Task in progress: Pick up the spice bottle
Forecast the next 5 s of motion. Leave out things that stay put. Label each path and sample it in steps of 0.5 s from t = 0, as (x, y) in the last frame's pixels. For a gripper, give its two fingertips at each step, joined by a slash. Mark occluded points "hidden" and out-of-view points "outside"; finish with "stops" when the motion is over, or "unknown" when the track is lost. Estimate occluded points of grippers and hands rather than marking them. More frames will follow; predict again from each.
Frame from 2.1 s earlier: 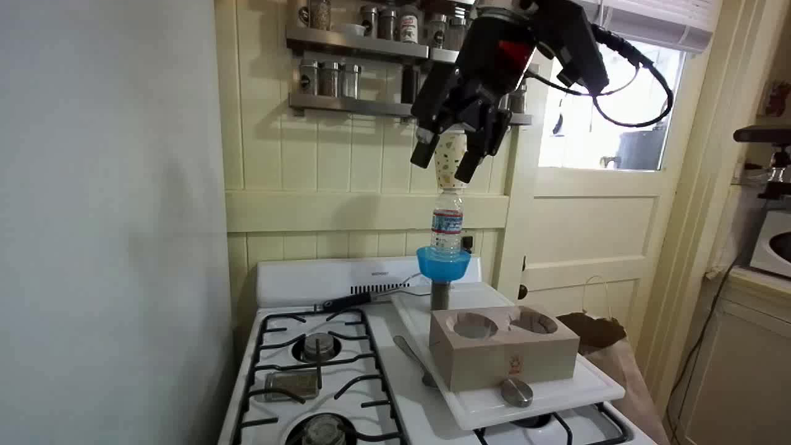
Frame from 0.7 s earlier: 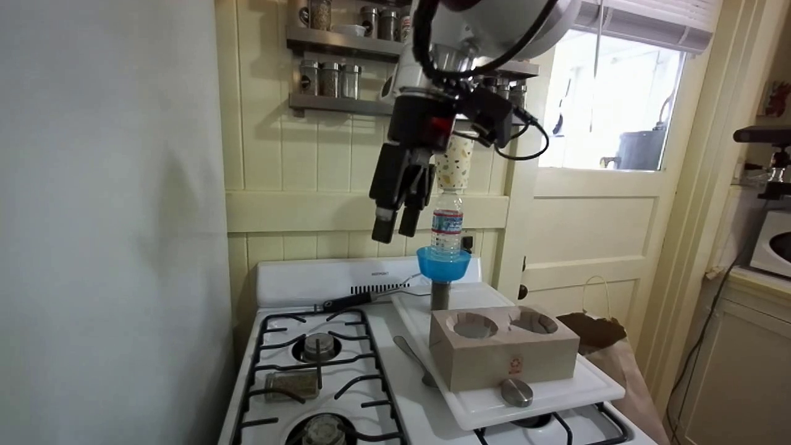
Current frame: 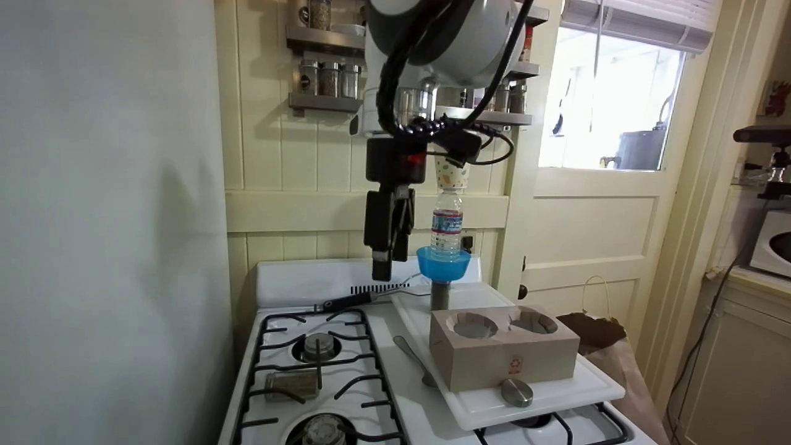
gripper: (399, 260)/(383, 278) (372, 280)/(355, 313) (367, 278)/(349, 311) (355, 280)/(340, 313) (352, 301)/(343, 336) (344, 303)/(337, 339) (324, 329)/(321, 371) (318, 347)/(318, 392) (311, 356)/(313, 401) (300, 367)/(304, 414) (295, 368)/(298, 415)

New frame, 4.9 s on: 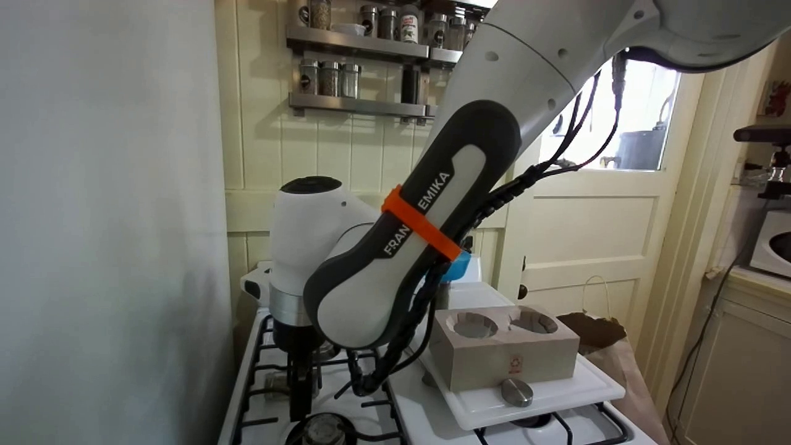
gripper: (295, 368)/(297, 416) (298, 367)/(299, 414) (297, 368)/(298, 415) (291, 373)/(290, 422) (292, 373)/(291, 421) (285, 380)/(283, 428) (289, 368)/(283, 419) (319, 365)/(315, 413) (325, 367)/(324, 414) (315, 363)/(314, 411) (304, 360)/(301, 410)

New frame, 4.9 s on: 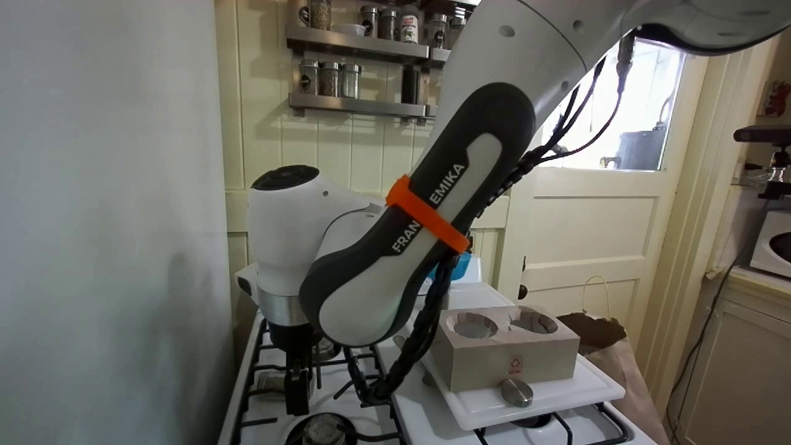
gripper: (303, 359)/(301, 409) (307, 365)/(305, 415) (307, 365)/(305, 413) (303, 371)/(301, 417) (302, 370)/(299, 415) (297, 395)/(296, 420) (298, 383)/(295, 421) (296, 376)/(292, 426) (290, 373)/(285, 420) (288, 387)/(285, 411) (291, 398)/(288, 410)

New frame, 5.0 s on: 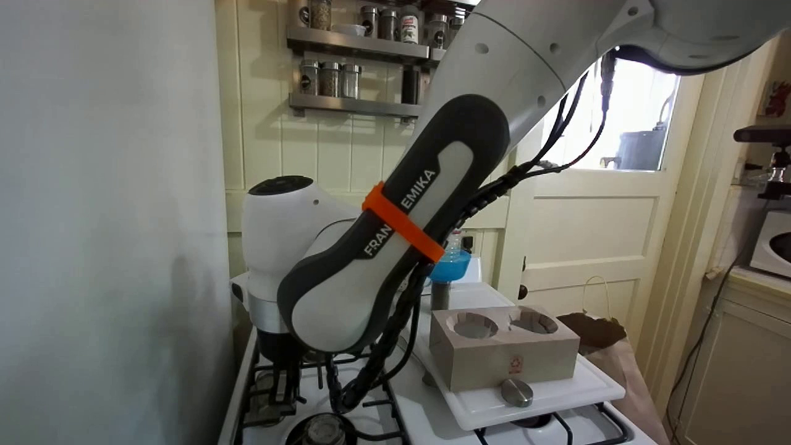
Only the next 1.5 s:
gripper: (291, 398)/(288, 410) (287, 380)/(281, 420) (284, 365)/(277, 414) (284, 367)/(278, 415)

